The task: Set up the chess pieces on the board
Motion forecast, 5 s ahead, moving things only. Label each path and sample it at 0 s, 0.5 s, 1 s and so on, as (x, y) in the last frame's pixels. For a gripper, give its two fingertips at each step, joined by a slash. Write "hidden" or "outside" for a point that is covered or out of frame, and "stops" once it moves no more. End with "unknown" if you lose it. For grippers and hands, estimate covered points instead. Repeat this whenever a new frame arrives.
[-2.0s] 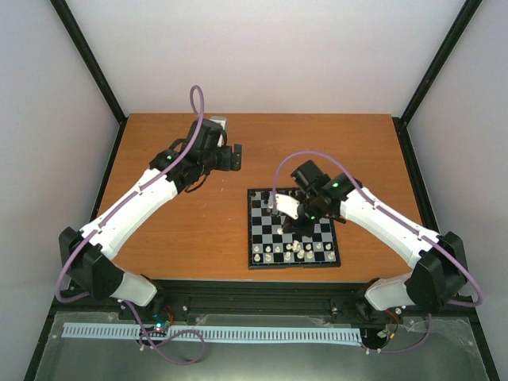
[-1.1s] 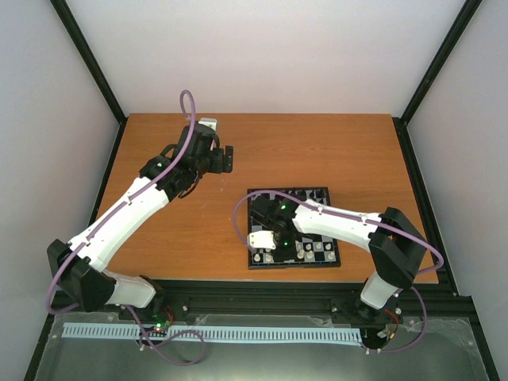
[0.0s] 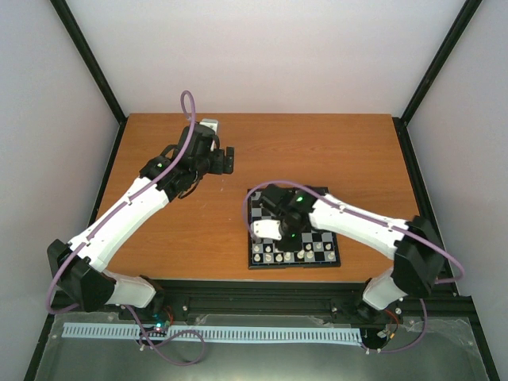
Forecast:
white chess knight: hidden hidden (296, 246) (296, 247) (296, 248) (295, 250) (296, 246) (300, 233) (302, 228) stops
robot's right gripper: (282, 249)/(281, 241) (292, 239)/(292, 232) (293, 241)/(292, 234) (293, 243)/(293, 235) (293, 245)/(293, 237) (294, 248)/(293, 240) (294, 246)/(294, 239) (299, 230)/(301, 224) (303, 227)/(305, 220) (312, 228)/(308, 216) (309, 229)/(303, 220)

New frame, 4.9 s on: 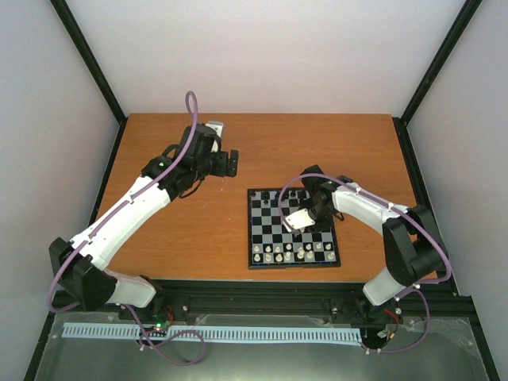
white chess knight: (302, 229) (301, 228) (302, 229) (300, 225) (299, 212) (298, 207) (298, 208) (299, 207) (299, 207) (301, 204) hidden
robot's left gripper: (205, 151)/(237, 157) (206, 152)/(238, 157) (207, 152)/(239, 158) (209, 153)/(240, 159) (241, 184)/(257, 181) (279, 211)/(289, 208) (291, 205)/(298, 202) (297, 206)/(301, 204) (299, 206)/(301, 205) (301, 199)/(302, 199) (320, 220)/(321, 221)
robot's right gripper: (309, 229)/(303, 220) (306, 227)/(301, 220) (307, 229)/(304, 224) (305, 229)/(304, 224) (303, 217)/(304, 213) (301, 212)/(303, 208) (300, 213)/(302, 209) (300, 213)/(301, 209) (300, 213)/(302, 209) (314, 208)/(318, 202) (342, 200)/(347, 196)

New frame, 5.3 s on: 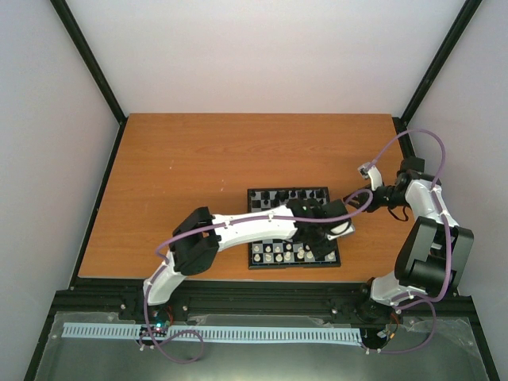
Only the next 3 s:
robot's left gripper: (324, 246)/(325, 248) (324, 252)/(325, 254) (322, 250)/(325, 256) (324, 229)/(331, 243) (222, 174)/(251, 191) (183, 172)/(216, 179) unknown
robot's right gripper: (345, 200)/(350, 197) (344, 200)/(350, 197) (344, 201)/(349, 198) (346, 197)/(353, 193) (347, 185)/(374, 171) (339, 184)/(371, 176) unknown

